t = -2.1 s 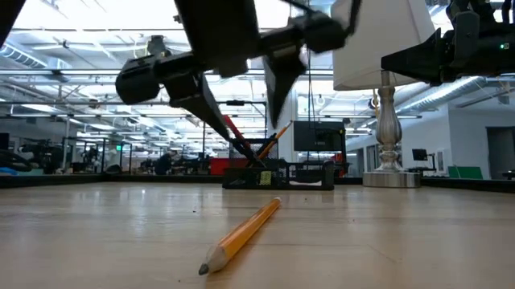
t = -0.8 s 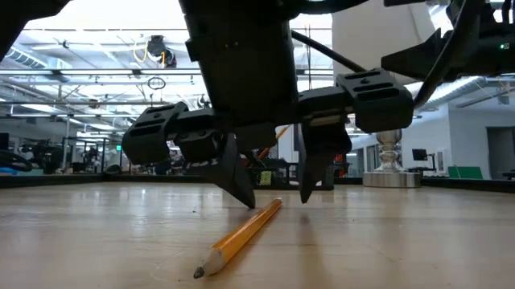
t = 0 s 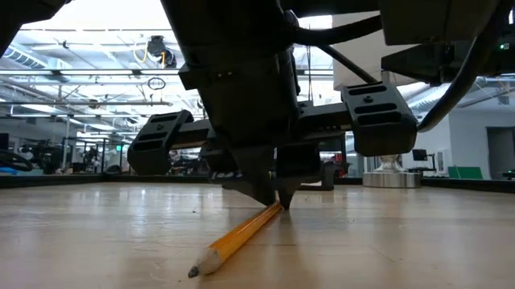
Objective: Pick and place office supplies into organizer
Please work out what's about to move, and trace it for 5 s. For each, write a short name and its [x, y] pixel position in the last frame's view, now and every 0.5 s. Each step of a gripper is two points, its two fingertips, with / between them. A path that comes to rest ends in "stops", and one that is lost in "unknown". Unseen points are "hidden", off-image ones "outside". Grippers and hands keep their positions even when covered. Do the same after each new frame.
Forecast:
yellow pencil: [238, 238] [237, 226] [210, 213] [207, 214] stops
robot's left gripper: [274, 232]/[281, 231] [277, 206]/[281, 206] [268, 183]/[268, 183] [257, 188]/[259, 189] [260, 180]/[262, 182] [265, 116]/[267, 116] [201, 25]/[204, 23] [251, 121]/[255, 119] [276, 117]/[281, 114] [234, 170]/[237, 169] [241, 158]/[244, 157]

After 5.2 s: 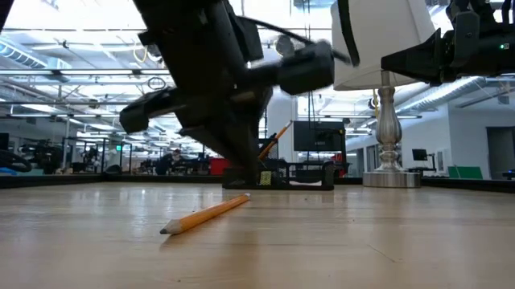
yellow pencil: [204, 214] [204, 214] [204, 214] [204, 214] [204, 214] [199, 214] [194, 214] [187, 214] [166, 214] stops
robot's left gripper: [253, 169]/[256, 169] [271, 167]/[274, 166] [281, 167]/[284, 166] [264, 179]/[284, 175] [236, 189]/[274, 187] [235, 205]/[267, 204] [248, 207]/[253, 207] [250, 203]/[253, 203] [259, 190]/[260, 190] [258, 196]/[260, 197] [234, 98]/[237, 96]

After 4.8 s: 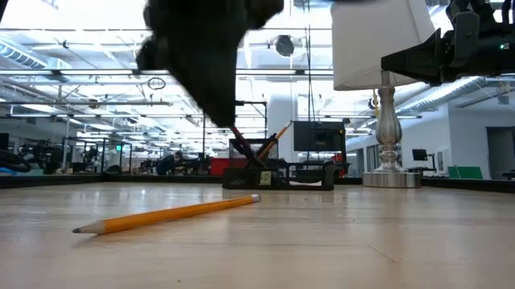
yellow pencil: [166, 215] [166, 215] [166, 215] [166, 215] [163, 213] [154, 208] [162, 208] [169, 209] [160, 209] [151, 210] [166, 209]
robot's left gripper: [233, 133]/[233, 133] [240, 125]/[240, 125] [240, 180]/[265, 179] [238, 206]/[258, 207] [239, 212]/[256, 213] [249, 210]/[253, 210] [251, 205]/[255, 206] [266, 188]/[266, 188] [250, 165]/[253, 165] [194, 115]/[199, 115] [134, 203]/[135, 204]

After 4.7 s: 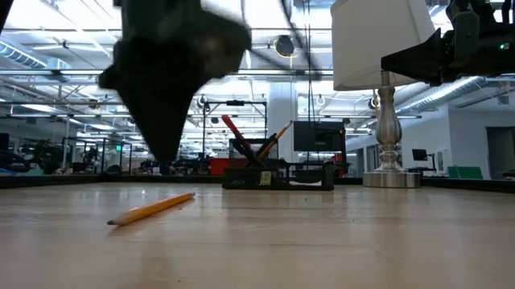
yellow pencil: [151, 210] [176, 209] [234, 214] [322, 225] [329, 232] [332, 235] stops
robot's left gripper: [164, 162]/[169, 162] [163, 209]/[163, 209] [284, 178]/[286, 177] [279, 152]/[284, 149] [289, 144]/[297, 140] [279, 125]/[306, 116] [262, 38]/[282, 2] outside outside outside outside
robot's right gripper: [384, 66]/[384, 68] [384, 66]/[384, 68] [384, 66]/[384, 68] [384, 66]/[384, 68] [384, 66]/[384, 68] [384, 60]/[384, 65] [391, 52]/[387, 62] outside/[457, 19] outside outside outside

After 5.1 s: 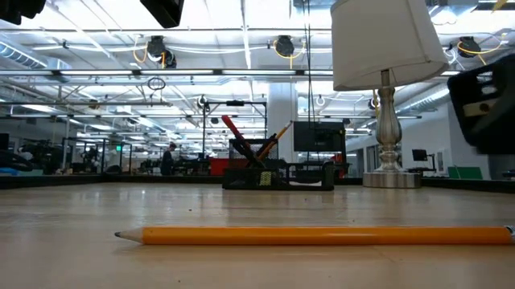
yellow pencil: [332, 235] [332, 235] [330, 235] [315, 230] [287, 203] [281, 145] [275, 88] [282, 92] [282, 113] [269, 120] [262, 113]
black mesh desk organizer: [278, 170] [278, 170] [278, 170] [278, 170] [278, 170] [278, 170] [278, 170] [278, 170] [278, 170] [272, 170] [266, 170]
robot's left gripper: outside outside outside outside outside outside outside outside outside outside [195, 0]/outside
robot's right gripper: outside/[480, 132] outside/[482, 199] outside/[494, 220] [508, 231]/[503, 230] [484, 193]/[478, 192] [413, 110]/[410, 110] [343, 78]/[343, 78] [326, 80]/[327, 79] [322, 90]/[322, 89] [301, 97]/[300, 96] [293, 88]/[293, 87]

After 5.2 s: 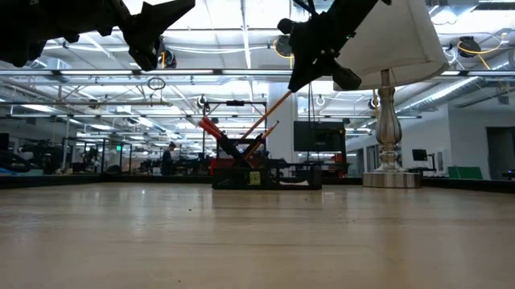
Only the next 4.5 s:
yellow pencil: [266, 115] [265, 140] [264, 165] [251, 191] [251, 191] [251, 191] [251, 191] [254, 191] [259, 176] [257, 128]
robot's left gripper: [195, 0]/outside [195, 3]/outside [195, 6]/outside [194, 16]/outside [192, 18]/outside stops
robot's right gripper: [294, 88]/[293, 87] [282, 78]/[277, 72] [282, 81]/[278, 71] [298, 114]/[294, 117] [336, 150]/[329, 150] [324, 165]/[320, 164] [308, 195]/[304, 192] [322, 210]/[321, 209] [311, 180]/[311, 180] [300, 125]/[299, 125]

